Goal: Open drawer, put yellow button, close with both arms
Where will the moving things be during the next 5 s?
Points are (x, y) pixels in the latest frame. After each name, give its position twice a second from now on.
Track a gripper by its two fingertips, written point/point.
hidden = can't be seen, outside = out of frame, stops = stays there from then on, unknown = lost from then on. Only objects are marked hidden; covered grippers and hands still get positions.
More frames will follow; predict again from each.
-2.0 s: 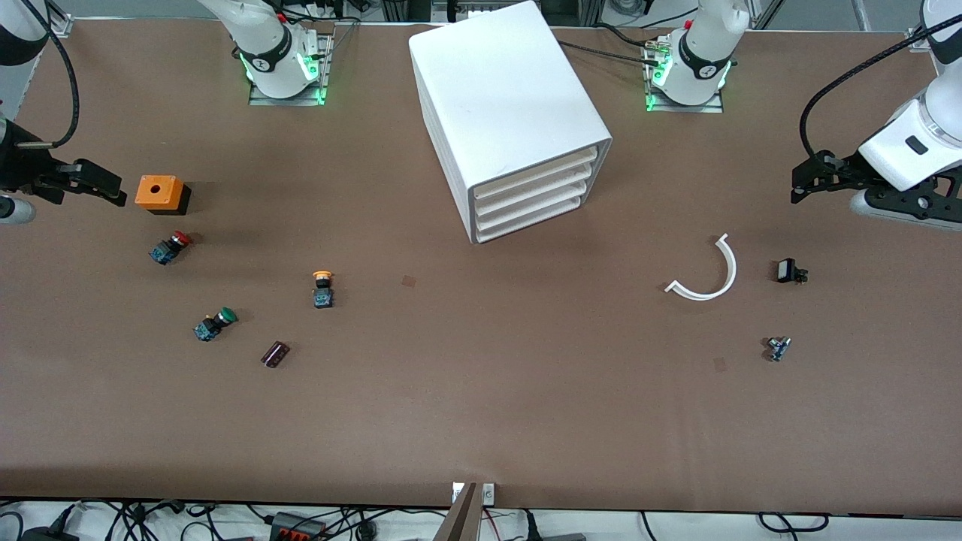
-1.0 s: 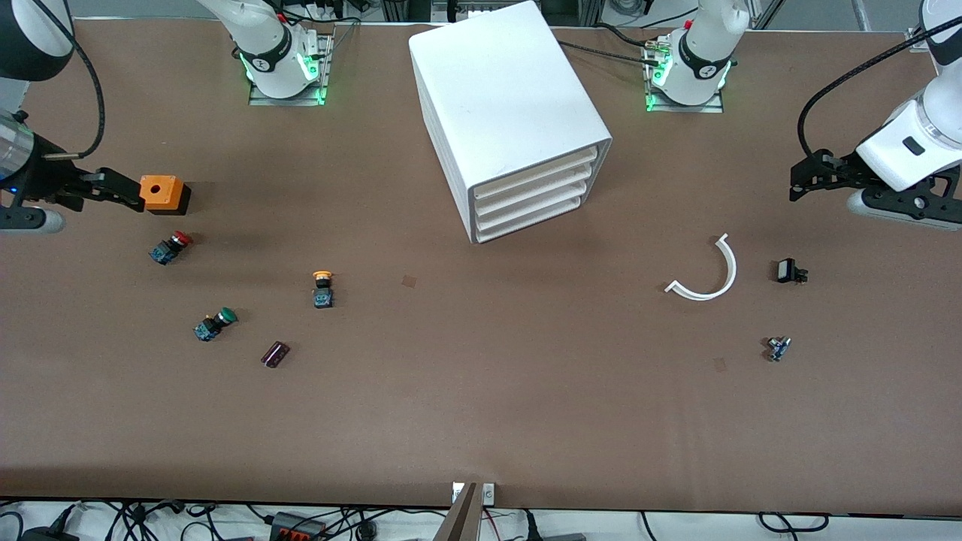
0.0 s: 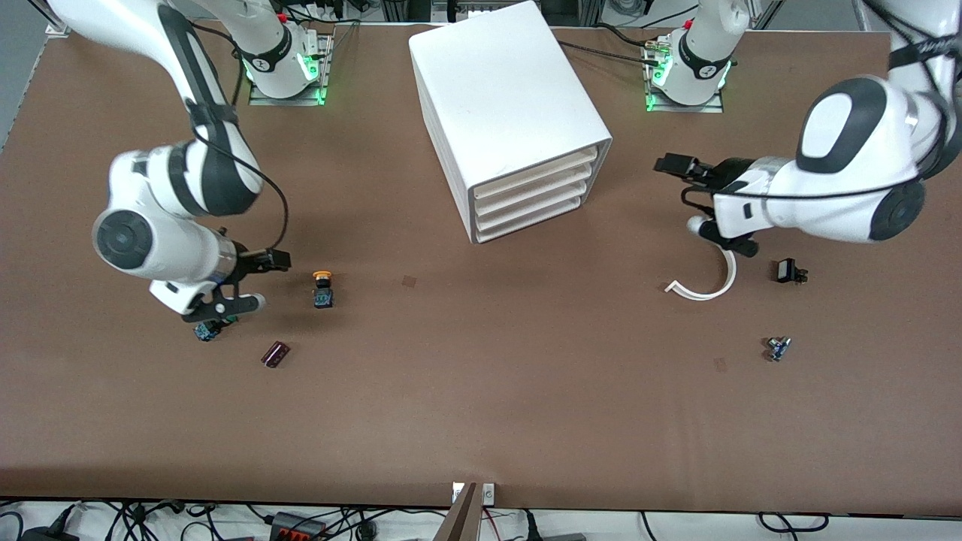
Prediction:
yellow push button: (323, 289) (323, 289) (323, 289) (323, 289) (314, 297) (310, 303) (391, 278) (481, 226) (522, 218) (542, 213) (546, 212)
white drawer: (513, 125) (513, 125) (513, 125) (513, 125) (518, 136) (529, 160) (538, 179) stops
robot's left gripper: (658, 165)/(693, 182) (600, 183)/(610, 205) (564, 177)/(564, 192) (556, 164)/(555, 176) (556, 169)/(556, 173) (571, 202)/(571, 206) (581, 221)/(581, 229) (619, 227)/(627, 248) (671, 232)/(700, 252) (708, 243)/(751, 256) (744, 239)/(795, 251)
robot's right gripper: (237, 274)/(281, 267) (287, 291)/(327, 281) (299, 292)/(337, 282) (312, 290)/(328, 286) (309, 309)/(326, 304) (295, 320)/(316, 313) (375, 280)/(397, 271) (468, 225)/(490, 217) (517, 217)/(537, 210) (530, 215)/(549, 208) (535, 212)/(554, 204)

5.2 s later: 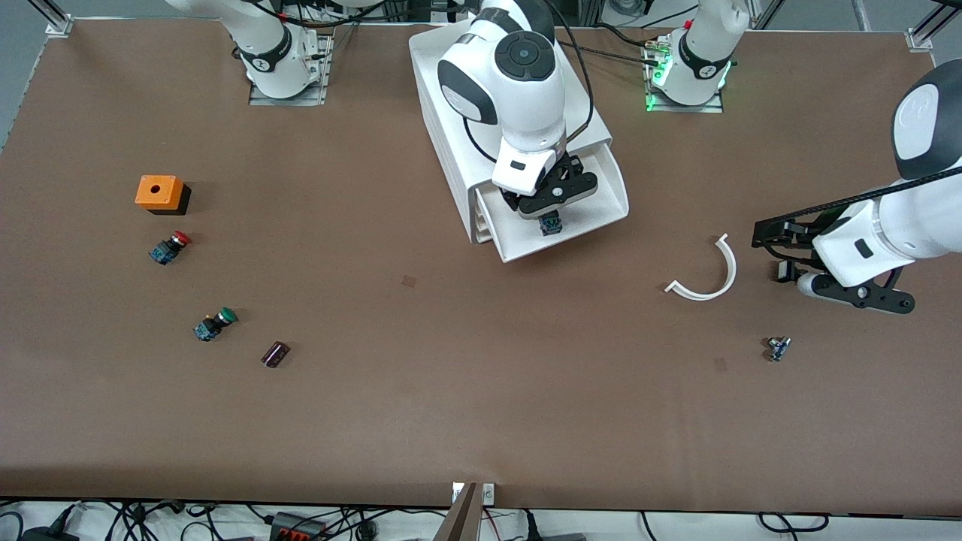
yellow push button: (547, 212) (547, 212) (547, 212) (547, 212) (546, 209) (540, 197) (528, 174) (522, 163) stops
white drawer: (540, 182) (540, 182) (540, 182) (540, 182) (538, 178) (532, 166) (520, 142) (515, 130) stops
robot's left gripper: (755, 242)/(809, 254) (751, 250)/(805, 253) (679, 246)/(730, 243) (575, 254)/(619, 244) (552, 254)/(595, 246) (544, 235)/(587, 228) (530, 211)/(572, 205) (522, 197)/(564, 191) (524, 195)/(566, 190) (606, 238)/(652, 235) (717, 266)/(771, 270)
robot's right gripper: (530, 212)/(558, 202) (491, 212)/(541, 198) (334, 290)/(389, 288) (236, 315)/(288, 323) (183, 314)/(235, 326) (81, 276)/(137, 285) (41, 245)/(101, 251) (45, 227)/(106, 232) (58, 219)/(117, 222) (61, 215)/(119, 218) (66, 213)/(124, 216)

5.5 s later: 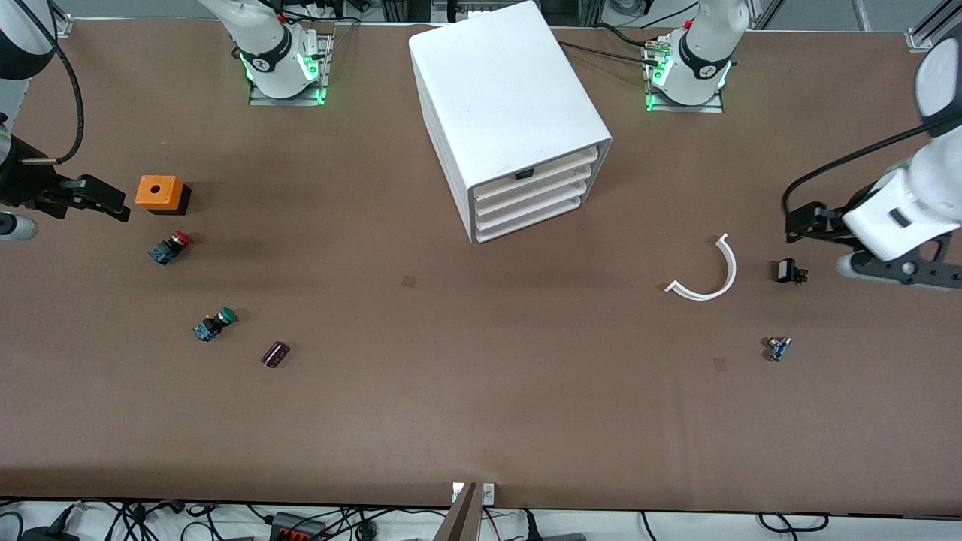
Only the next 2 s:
robot's left gripper: (790, 238)/(851, 246) (811, 225)/(874, 231) (802, 207)/(862, 214) stops

